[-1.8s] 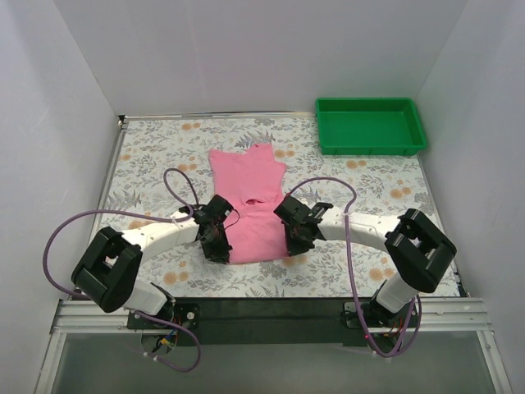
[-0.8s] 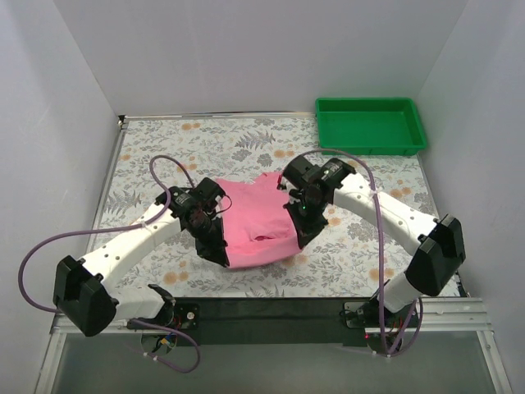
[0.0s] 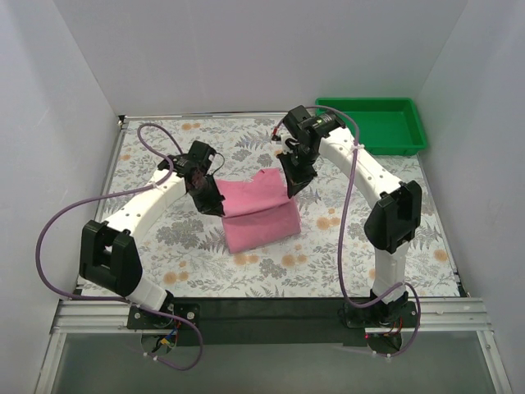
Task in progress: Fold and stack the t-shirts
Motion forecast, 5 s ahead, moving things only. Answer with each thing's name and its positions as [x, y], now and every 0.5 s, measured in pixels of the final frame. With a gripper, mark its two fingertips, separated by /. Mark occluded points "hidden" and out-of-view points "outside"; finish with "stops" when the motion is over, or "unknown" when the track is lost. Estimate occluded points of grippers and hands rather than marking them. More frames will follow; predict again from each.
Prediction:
pink t-shirt: [258, 210] [257, 206] [255, 205] [255, 200] [255, 195] [254, 192] [250, 188] stops
robot's left gripper: [220, 215]/[224, 213] [220, 199]/[223, 197] [216, 197]/[219, 195] [217, 187]/[220, 185] [218, 187]/[221, 185] [216, 184]/[220, 182] [212, 174]/[227, 165] [215, 175]/[230, 169] [216, 182]/[232, 174] [227, 188]/[232, 185] [231, 209]/[233, 207]
robot's right gripper: [289, 196]/[290, 196] [285, 188]/[286, 188] [282, 182]/[283, 181] [284, 177]/[285, 177] [282, 170]/[283, 170] [282, 169]/[287, 167] [282, 165]/[288, 163] [256, 168]/[261, 166] [276, 157]/[280, 158] [259, 171]/[262, 171] [246, 212]/[247, 212]

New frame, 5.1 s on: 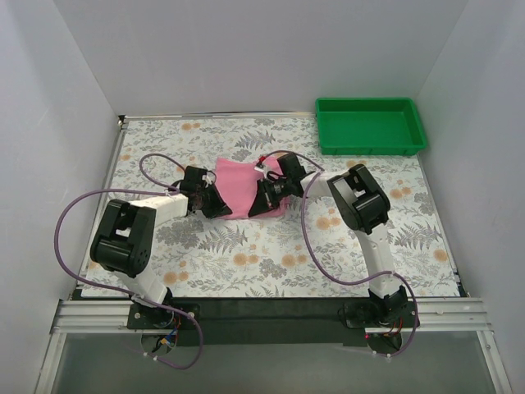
pink t-shirt: [250, 188] [250, 188] [245, 194] [245, 194] [245, 195] [245, 195] [245, 195] [262, 194] [345, 192] [392, 190] [401, 190]
robot's left gripper: [229, 212]/[231, 211] [230, 212]/[232, 210] [225, 218]/[227, 216] [220, 170]/[222, 168] [217, 176]/[220, 173] [193, 180]/[208, 171] [184, 202]/[203, 192] [186, 207]/[205, 197] [184, 204]/[203, 194] [184, 209]/[203, 200] [187, 211]/[206, 201]
robot's right gripper: [249, 214]/[249, 214] [276, 203]/[277, 203] [281, 196]/[281, 196] [267, 151]/[268, 151] [271, 171]/[273, 171] [271, 176]/[283, 174] [265, 195]/[280, 190] [275, 196]/[276, 196] [371, 189]/[372, 188] [426, 191]/[427, 191] [428, 184]/[445, 177]

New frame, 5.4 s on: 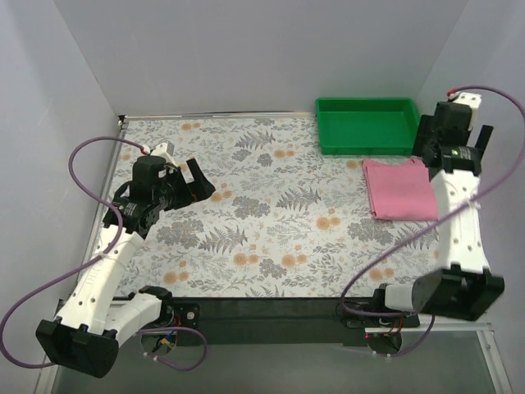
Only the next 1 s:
robot's left gripper: [187, 196]/[214, 187] [144, 198]/[175, 182] [147, 214]/[170, 192]
robot's right gripper: [432, 150]/[471, 158] [427, 185]/[471, 199] [406, 196]/[450, 200]

